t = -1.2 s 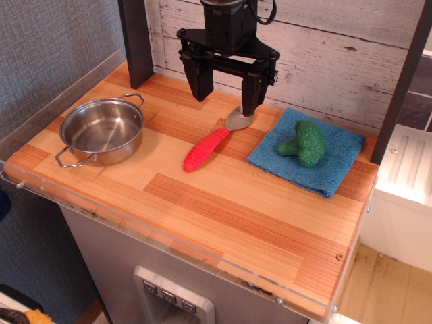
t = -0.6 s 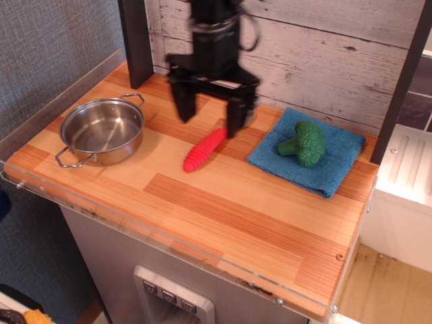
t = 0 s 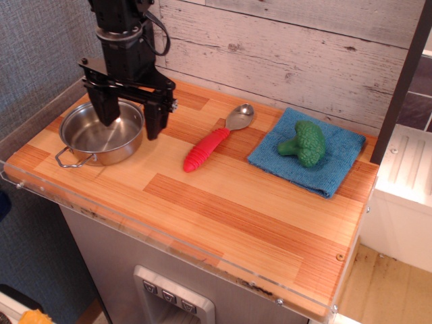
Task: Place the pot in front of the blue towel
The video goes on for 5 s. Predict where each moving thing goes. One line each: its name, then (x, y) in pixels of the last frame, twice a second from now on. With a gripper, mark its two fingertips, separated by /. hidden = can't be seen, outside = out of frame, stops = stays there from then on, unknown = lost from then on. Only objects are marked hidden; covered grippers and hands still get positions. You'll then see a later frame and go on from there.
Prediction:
steel pot with two handles: (102, 131) (102, 131) (102, 131) (101, 132) (108, 119) (149, 99) (235, 147) (248, 186) (240, 205) (242, 209) (246, 211)
black robot gripper: (109, 124)/(153, 138) (113, 137)/(154, 150) (117, 143)/(146, 154) (122, 147)/(139, 155) (138, 132)/(148, 138) (183, 109)/(194, 115) (268, 162)/(281, 168) (280, 205)/(294, 212) (270, 225)/(284, 234) (267, 210)/(300, 227) (265, 190)/(317, 217)

